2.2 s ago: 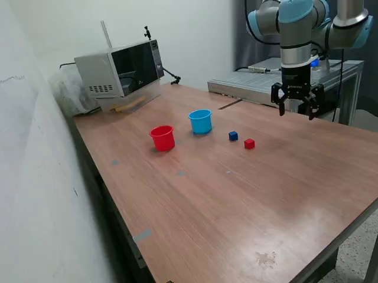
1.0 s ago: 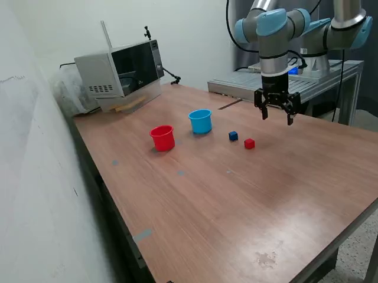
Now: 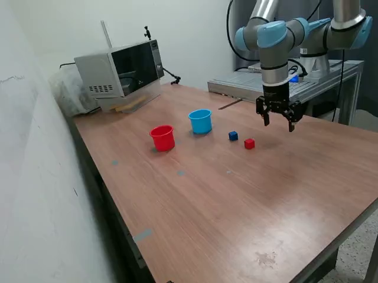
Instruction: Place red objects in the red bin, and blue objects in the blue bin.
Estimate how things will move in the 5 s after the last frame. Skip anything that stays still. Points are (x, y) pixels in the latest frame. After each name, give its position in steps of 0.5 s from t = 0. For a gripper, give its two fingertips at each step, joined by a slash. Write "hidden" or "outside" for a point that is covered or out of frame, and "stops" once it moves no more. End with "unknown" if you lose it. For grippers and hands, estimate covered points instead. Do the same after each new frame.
gripper: (269, 125)/(292, 130) (269, 131)/(292, 137) (264, 133)/(287, 139) (261, 134)/(284, 140) (253, 134)/(275, 141) (250, 136)/(270, 142) (247, 137)/(267, 144) (245, 139)/(265, 146) (242, 138)/(260, 146) (241, 138)/(260, 146) (251, 145)/(251, 145)

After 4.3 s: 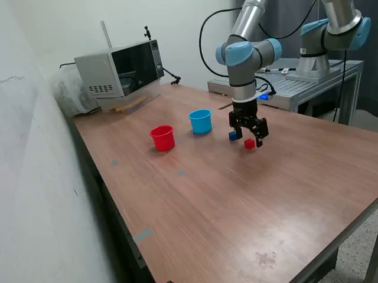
red cube: (249, 144) (250, 144) (250, 144) (247, 134) (221, 113) (170, 112) (160, 117) hidden hidden hidden hidden
gripper: (241, 138)/(260, 146) (242, 139)/(260, 146) (251, 145)/(251, 145) (252, 135)/(252, 135) (221, 113)/(221, 113) (169, 114)/(169, 114) (161, 119)/(161, 119) (162, 123)/(162, 123) (167, 128)/(167, 128) (162, 117)/(167, 127) (168, 91)/(173, 97)

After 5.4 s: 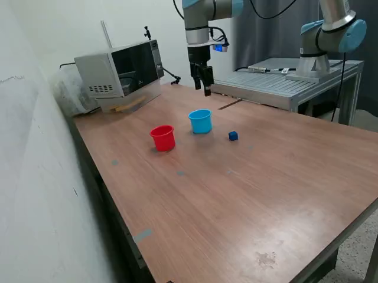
blue cube: (233, 136) (233, 136) (233, 136) (233, 136) (233, 136) (233, 136) (233, 136) (233, 136) (233, 136) (233, 136) (229, 130)
gripper: (199, 90)/(208, 96) (221, 102)/(233, 108) (227, 113)/(238, 122) (228, 118)/(237, 129) (230, 122)/(241, 132) (232, 124)/(244, 134) (230, 127)/(242, 138) (227, 129)/(238, 140) (226, 129)/(237, 140) (229, 134)/(233, 138) (231, 136)/(231, 136)

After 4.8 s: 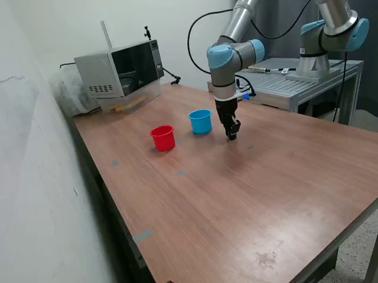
blue cube: (231, 134) (225, 123) (218, 111) (201, 104) (191, 104) (193, 104) (195, 105) (196, 106) (197, 106) hidden hidden
gripper: (231, 137)/(231, 137) (228, 130)/(228, 130) (218, 114)/(218, 114) (200, 107)/(200, 107) (191, 107)/(191, 107) (192, 108)/(192, 108) (194, 108)/(194, 108) (196, 109)/(196, 109) (198, 109)/(198, 109) (196, 101)/(200, 111) (212, 65)/(220, 73)

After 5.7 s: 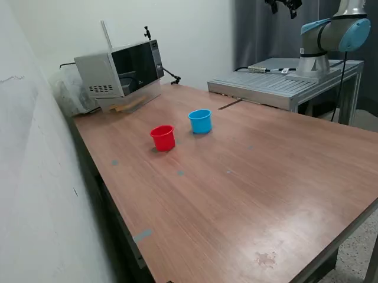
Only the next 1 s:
gripper: (276, 13)/(293, 17) (281, 8)/(299, 12) (282, 8)/(300, 12)

